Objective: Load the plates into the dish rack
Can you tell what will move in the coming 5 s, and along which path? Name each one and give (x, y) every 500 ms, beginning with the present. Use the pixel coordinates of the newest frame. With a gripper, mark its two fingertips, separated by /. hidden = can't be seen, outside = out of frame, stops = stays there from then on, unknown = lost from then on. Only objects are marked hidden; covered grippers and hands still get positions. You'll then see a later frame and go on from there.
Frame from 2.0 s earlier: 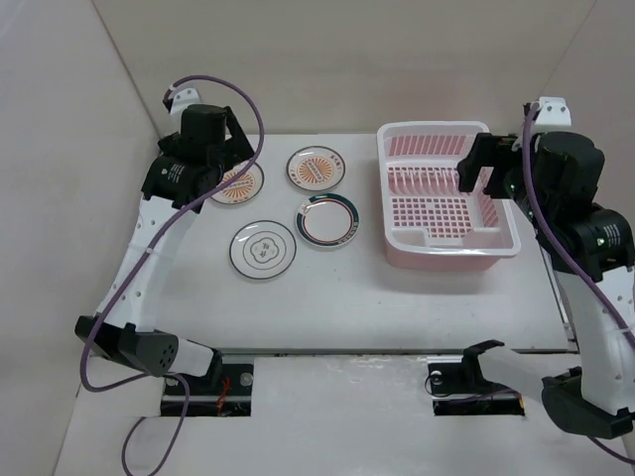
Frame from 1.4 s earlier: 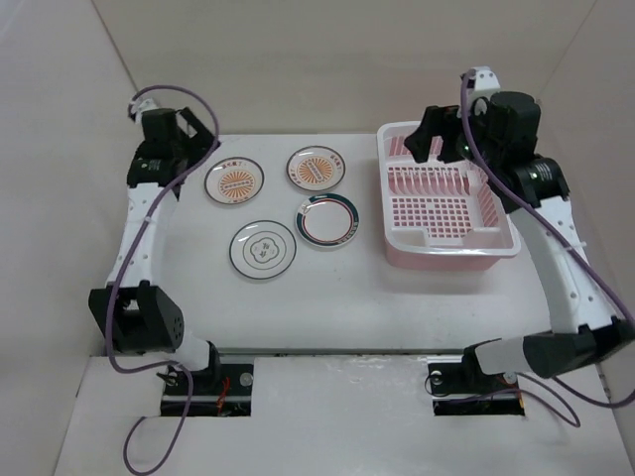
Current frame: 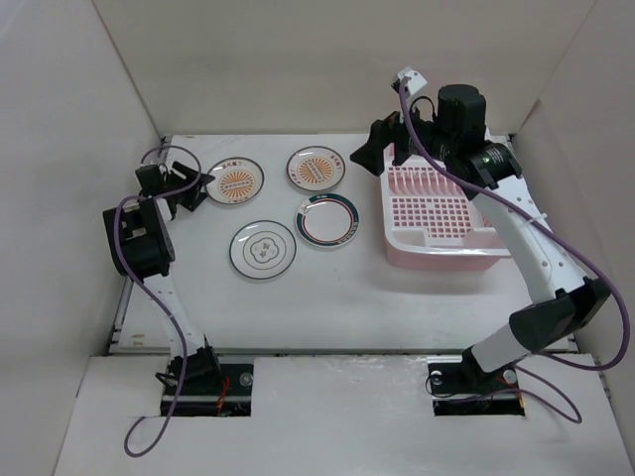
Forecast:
orange sunburst plate: (234, 180) (238, 176) (234, 172) (229, 130) (270, 170) (276, 166) (278, 167) (314, 154) (434, 98) (403, 157) (399, 166)
robot's left gripper: (207, 193)/(213, 178) (214, 188)/(215, 187) (211, 179)/(212, 177) (203, 138)/(204, 136) (248, 176)/(249, 173) (255, 170)/(256, 168) (257, 166)/(258, 163) (259, 143)/(274, 120) (242, 165)/(258, 143) (248, 166)/(266, 147) (249, 167)/(267, 148)
robot's right gripper: (350, 155)/(374, 135) (348, 152)/(373, 133) (338, 130)/(369, 113) (292, 181)/(315, 151) (287, 189)/(304, 156) (284, 193)/(295, 167) (290, 188)/(290, 187) (316, 173)/(317, 172) (426, 114)/(427, 114) (400, 165)/(401, 165) (398, 170)/(399, 170)

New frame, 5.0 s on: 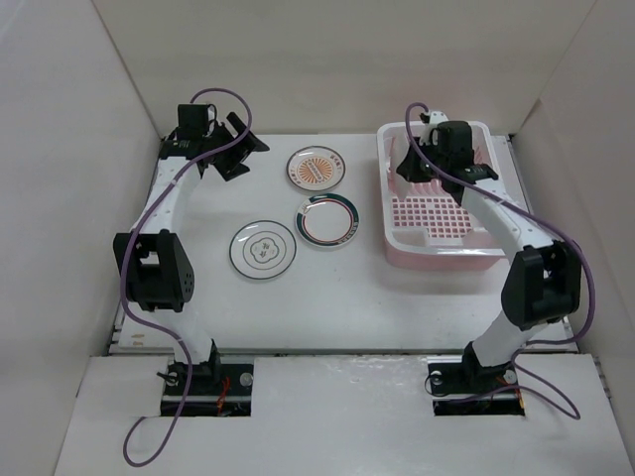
orange sunburst plate: (316, 169) (316, 169) (316, 169) (316, 169) (316, 169) (316, 169) (316, 169) (316, 169) (312, 167) (301, 164) (292, 161)
robot's left gripper: (249, 167)/(267, 148) (250, 169)/(267, 149) (252, 171)/(269, 152) (252, 171)/(270, 152) (252, 171)/(270, 152) (252, 174)/(270, 155) (268, 183)/(283, 167) (283, 183)/(292, 170) (293, 178)/(296, 173) (294, 176)/(295, 175) (265, 168)/(267, 167)
robot's right gripper: (398, 169)/(399, 169) (396, 173)/(397, 173) (394, 169)/(396, 169) (391, 166)/(400, 166) (388, 167)/(401, 166) (382, 158)/(410, 157) (389, 126)/(419, 120) (383, 139)/(409, 127) (373, 146)/(397, 136) (343, 162)/(371, 147) (329, 184)/(355, 158)

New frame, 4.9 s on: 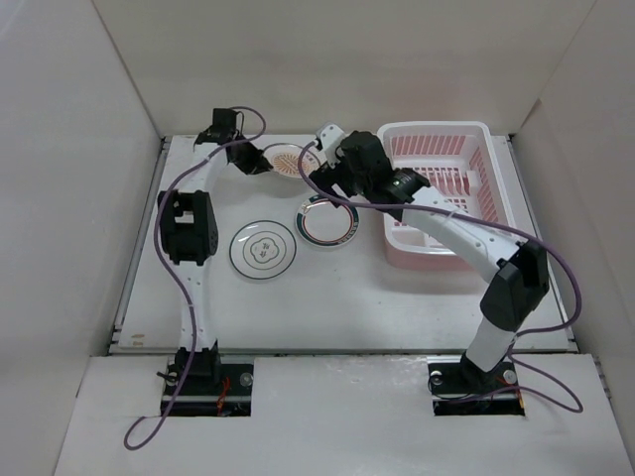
orange sunburst plate: (292, 161) (295, 162) (296, 168) (299, 171) (317, 157) (414, 92) (415, 122) (413, 150) (410, 163) stops
robot's left gripper: (270, 168)/(271, 167) (271, 168)/(272, 166) (281, 176)/(283, 174) (283, 172)/(286, 167) (287, 148)/(300, 122) (243, 180)/(255, 154) (259, 194)/(274, 172) (250, 188)/(271, 162) stops
robot's right gripper: (329, 187)/(355, 162) (315, 192)/(337, 162) (312, 198)/(327, 175) (315, 193)/(319, 187) (327, 176)/(328, 176) (405, 115)/(407, 115) (416, 150)/(417, 150) (412, 163)/(413, 162) (410, 172)/(411, 172) (410, 177)/(411, 177) (408, 173)/(417, 172)

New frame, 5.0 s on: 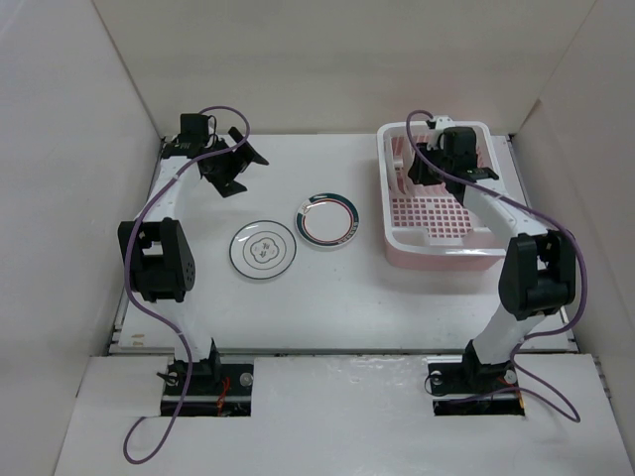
white plate with thin dark rim: (263, 249) (263, 249) (263, 249) (263, 249) (265, 247) (261, 237) (247, 212) (249, 177) (261, 180) (274, 184) (289, 171)
robot's left gripper: (246, 188)/(267, 162) (245, 188)/(266, 163) (226, 219)/(250, 194) (230, 270)/(251, 247) (238, 269)/(248, 256) (243, 265)/(244, 262) (225, 235)/(227, 233) (221, 185)/(223, 183) (239, 191)/(241, 189) (254, 183)/(255, 180) (260, 176)/(274, 146)
robot's right gripper: (408, 173)/(416, 173) (405, 172)/(421, 170) (412, 145)/(445, 138) (367, 172)/(390, 157) (354, 168)/(375, 150) (354, 167)/(376, 149) (325, 173)/(350, 151) (292, 224)/(308, 193) (278, 220)/(291, 190) (282, 201)/(282, 201) (287, 197)/(288, 195)

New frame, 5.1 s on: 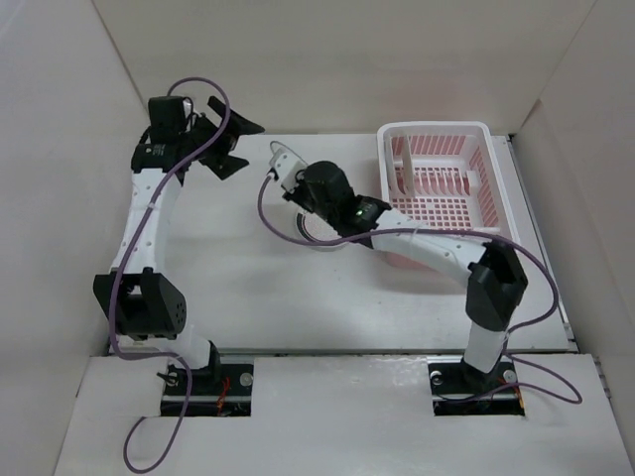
white plate with thin dark rim: (294, 168) (443, 81) (432, 153) (429, 162) stops
robot's left gripper: (247, 160)/(262, 128) (217, 197)/(231, 165) (222, 198)/(236, 167) (222, 198)/(237, 167) (221, 198)/(237, 167) (223, 198)/(239, 168) (224, 198)/(240, 168) (224, 198)/(240, 168) (253, 201)/(273, 178) (289, 224)/(305, 206) (307, 221)/(309, 220)
robot's right gripper: (300, 182)/(301, 181) (434, 101)/(436, 101) (430, 156)/(432, 156) (426, 166)/(428, 166) (426, 172)/(427, 171) (425, 168)/(427, 168) (424, 168)/(428, 167) (420, 167)/(432, 165) (435, 137)/(468, 134) (416, 122)/(450, 107) (412, 127)/(444, 112)

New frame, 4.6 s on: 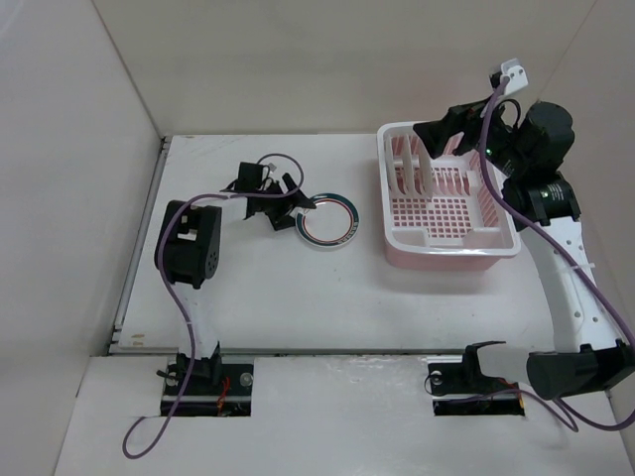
green and red rimmed plate: (327, 220) (329, 215) (306, 177) (292, 164) (293, 169) (298, 169) (330, 152) (446, 113) (464, 139) (453, 164) (453, 161)
robot's left gripper: (299, 222)/(314, 207) (308, 221)/(309, 220) (282, 177)/(284, 175) (265, 170)/(267, 168) (272, 174)/(274, 172) (273, 165)/(276, 162) (259, 162)/(280, 131) (240, 203)/(259, 175) (262, 213)/(285, 191) stops
robot's right gripper: (415, 124)/(447, 108) (412, 127)/(443, 111) (329, 178)/(356, 150) (312, 194)/(333, 163) (300, 203)/(315, 174) (304, 189)/(304, 187) (327, 169)/(328, 168) (453, 106)/(455, 106) (450, 157)/(452, 157) (445, 169)/(447, 169) (446, 167)/(447, 167)

